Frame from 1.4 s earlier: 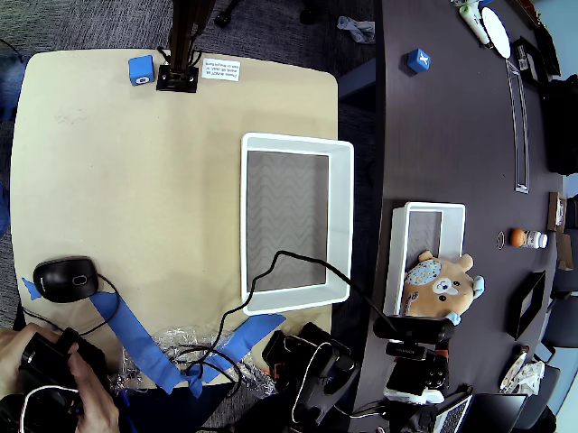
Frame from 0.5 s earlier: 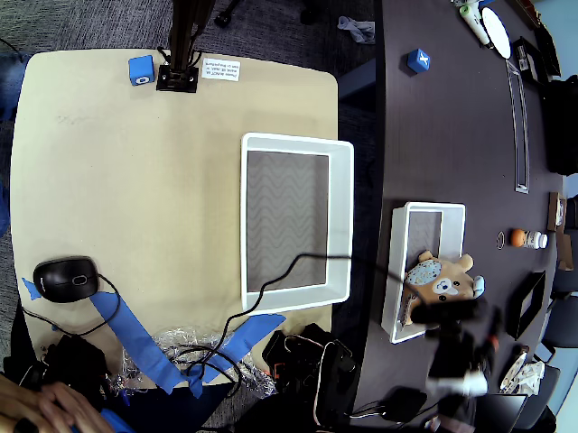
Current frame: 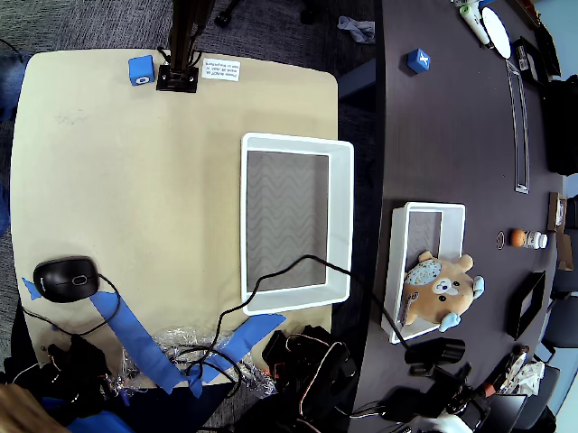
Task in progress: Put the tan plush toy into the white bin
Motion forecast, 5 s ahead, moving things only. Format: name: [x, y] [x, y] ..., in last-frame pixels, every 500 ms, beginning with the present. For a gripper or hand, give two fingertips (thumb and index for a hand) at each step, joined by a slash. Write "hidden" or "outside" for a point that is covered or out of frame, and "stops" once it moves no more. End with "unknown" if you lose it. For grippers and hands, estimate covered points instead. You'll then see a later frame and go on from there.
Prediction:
black robot gripper: [510, 355]/[469, 364] [500, 343]/[461, 350] [491, 331]/[454, 336] [482, 319]/[447, 326] [474, 309]/[441, 320] [472, 298]/[437, 312] [472, 289]/[435, 306] [465, 291]/[435, 304] [450, 297]/[435, 305] stops
hand on the left: outside outside [90, 431]/[122, 424] [93, 429]/[140, 415] [98, 425]/[171, 399] [116, 416]/[198, 374] [132, 394]/[206, 345] [134, 383]/[198, 332] [134, 387]/[198, 344] [125, 402]/[201, 363] [115, 414]/[196, 378]
hand on the right: [18, 424]/[5, 386] outside outside outside [167, 429]/[161, 408] [187, 426]/[176, 390] [205, 424]/[192, 375] [203, 424]/[192, 371] [201, 424]/[192, 373] [201, 425]/[186, 380] [194, 427]/[175, 389]

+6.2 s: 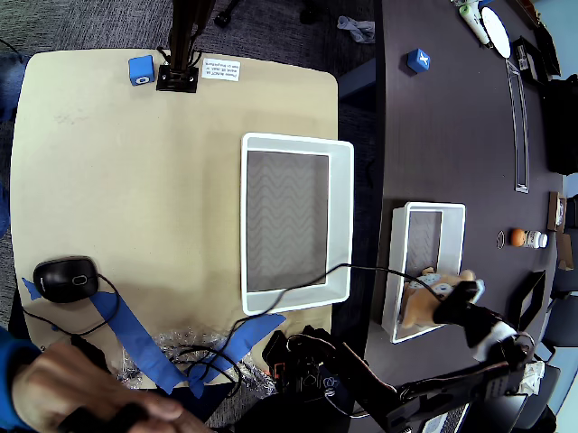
black robot gripper: [455, 297]/[449, 303] [480, 300]/[463, 307] [478, 290]/[453, 298] [407, 278]/[396, 287] [341, 278]/[335, 285] [309, 279]/[304, 284] stops
hand on the left: [99, 428]/[179, 409] [64, 426]/[117, 407] [29, 412]/[42, 380] [4, 392]/[8, 344] [3, 399]/[9, 342] [3, 417]/[6, 342] [4, 417]/[2, 347] [5, 419]/[1, 383] outside outside outside
hand on the right: [167, 431]/[154, 417] [103, 427]/[79, 391] [42, 412]/[13, 355] [18, 395]/[11, 343] [11, 386]/[6, 340] [7, 383]/[9, 340] outside outside outside outside outside

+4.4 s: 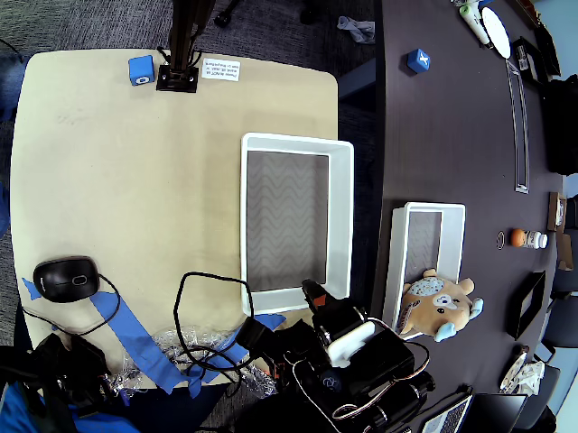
hand on the right: outside outside outside outside outside [180, 398]/[204, 388] [177, 397]/[203, 388] [174, 396]/[201, 389] [170, 395]/[200, 390] [172, 395]/[201, 389] [169, 395]/[193, 392]

